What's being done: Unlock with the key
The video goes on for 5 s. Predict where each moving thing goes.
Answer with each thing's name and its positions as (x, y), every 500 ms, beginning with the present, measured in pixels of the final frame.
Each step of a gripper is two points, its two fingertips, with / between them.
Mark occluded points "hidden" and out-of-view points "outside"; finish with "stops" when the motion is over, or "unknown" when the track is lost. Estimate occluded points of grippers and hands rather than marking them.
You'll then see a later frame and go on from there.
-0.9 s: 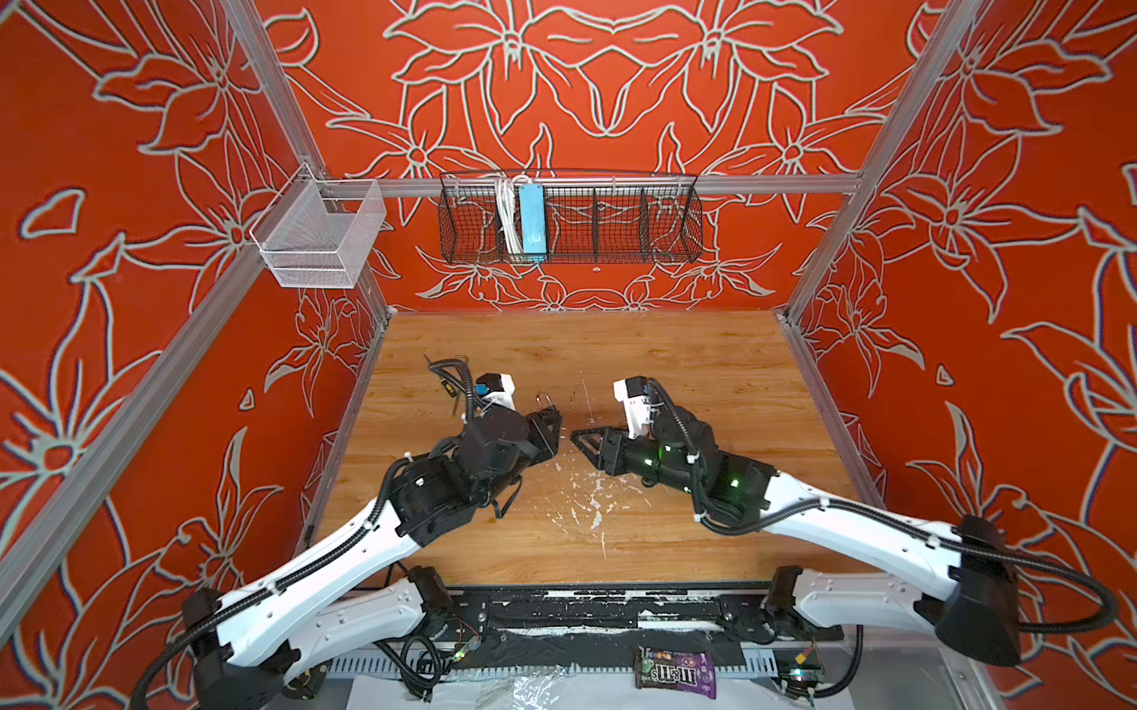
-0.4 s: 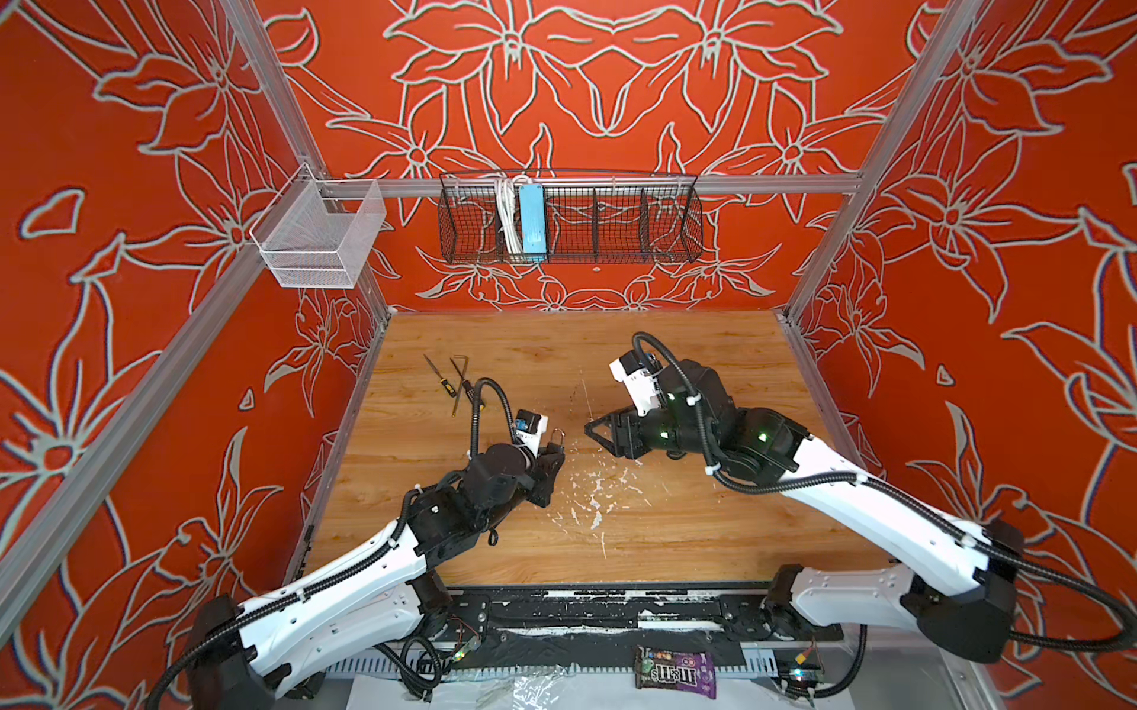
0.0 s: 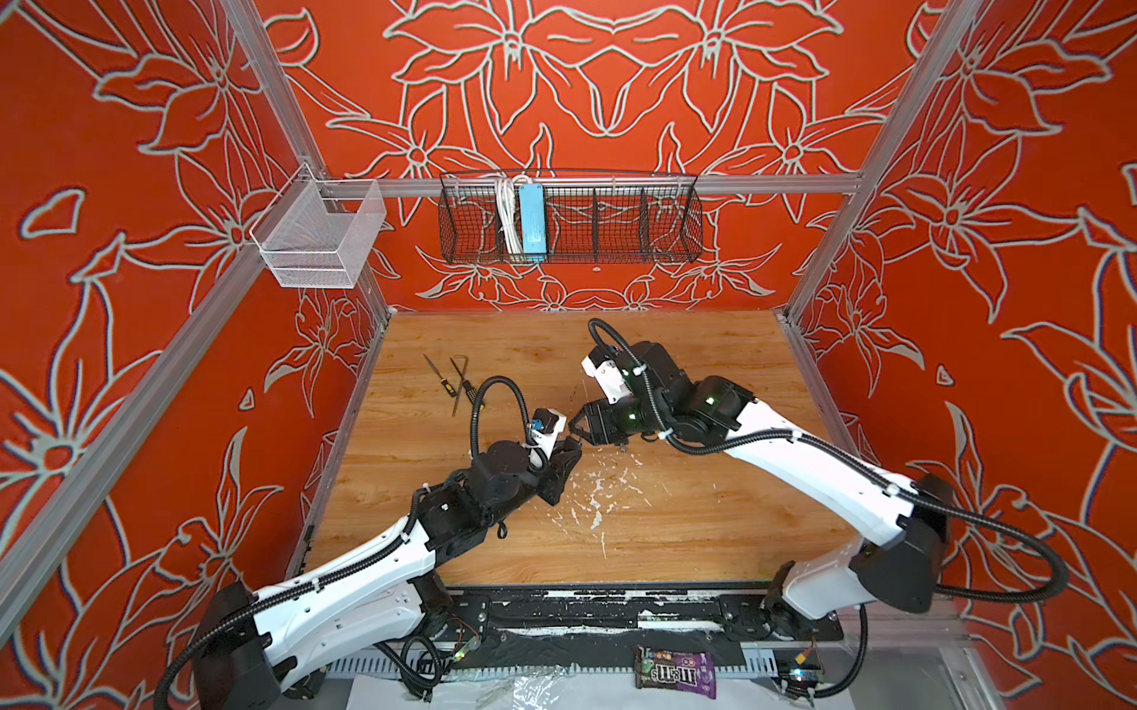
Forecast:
small black padlock: (572, 446) (575, 444) (577, 445) (581, 446) (586, 446) (589, 446) (591, 443) (594, 441) (595, 442) (596, 442) hidden
small silver key: hidden (585, 431) (586, 434) (590, 437) (594, 438) (598, 440) (600, 438) (599, 434) (599, 431) (604, 435) (642, 437)
robot's left gripper: (567, 445)/(579, 453) (568, 446)/(580, 454) (567, 449)/(579, 457) (573, 449)/(584, 457) (579, 450)/(590, 458) (580, 448)/(591, 457) (583, 448)/(594, 457) (588, 445)/(599, 454) (588, 445)/(599, 454) (588, 445)/(599, 454) (595, 442)/(607, 448)
robot's right gripper: (571, 426)/(591, 419) (577, 419)/(599, 412) (587, 428)/(607, 420) (586, 435)/(605, 426) (597, 425)/(615, 418) (596, 437)/(613, 430) (602, 430)/(620, 424) (604, 419)/(621, 413) (597, 422)/(617, 415) (603, 427)/(622, 418) (633, 428)/(655, 421)

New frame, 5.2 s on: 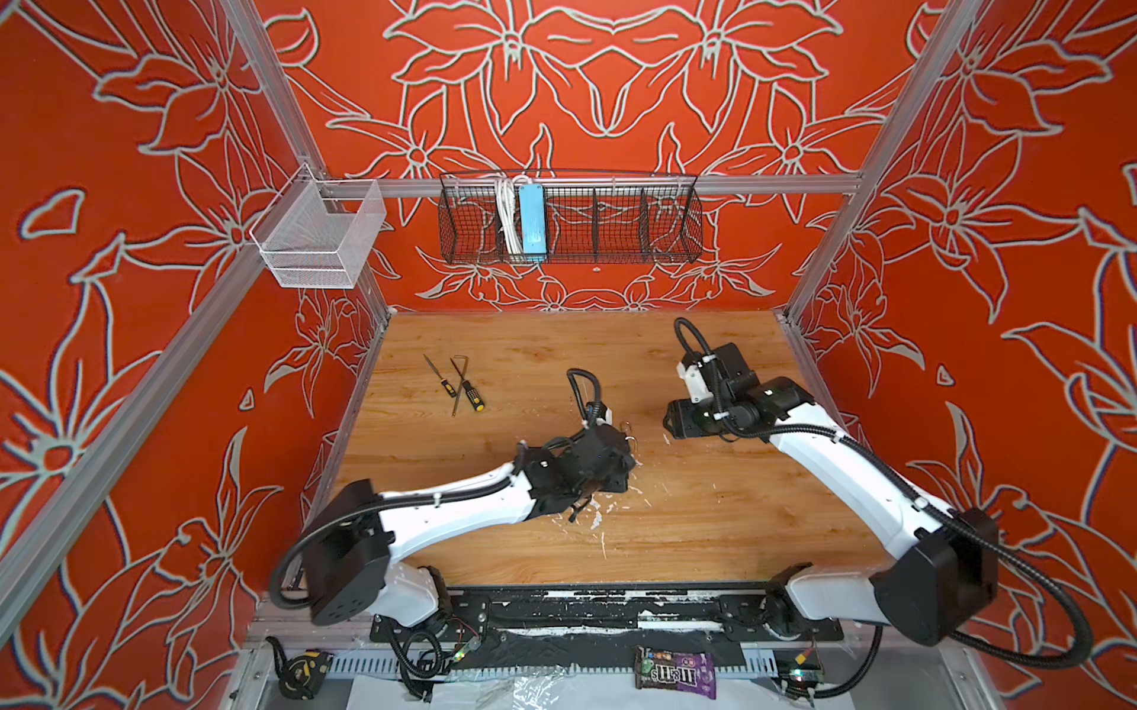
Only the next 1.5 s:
robot's left gripper: (611, 461)/(625, 461) (615, 496)/(628, 493) (611, 500)/(641, 490) (488, 418)/(528, 394)
robot's right gripper: (665, 423)/(691, 421) (690, 425)/(717, 429) (690, 423)/(716, 427) (746, 418)/(790, 432)

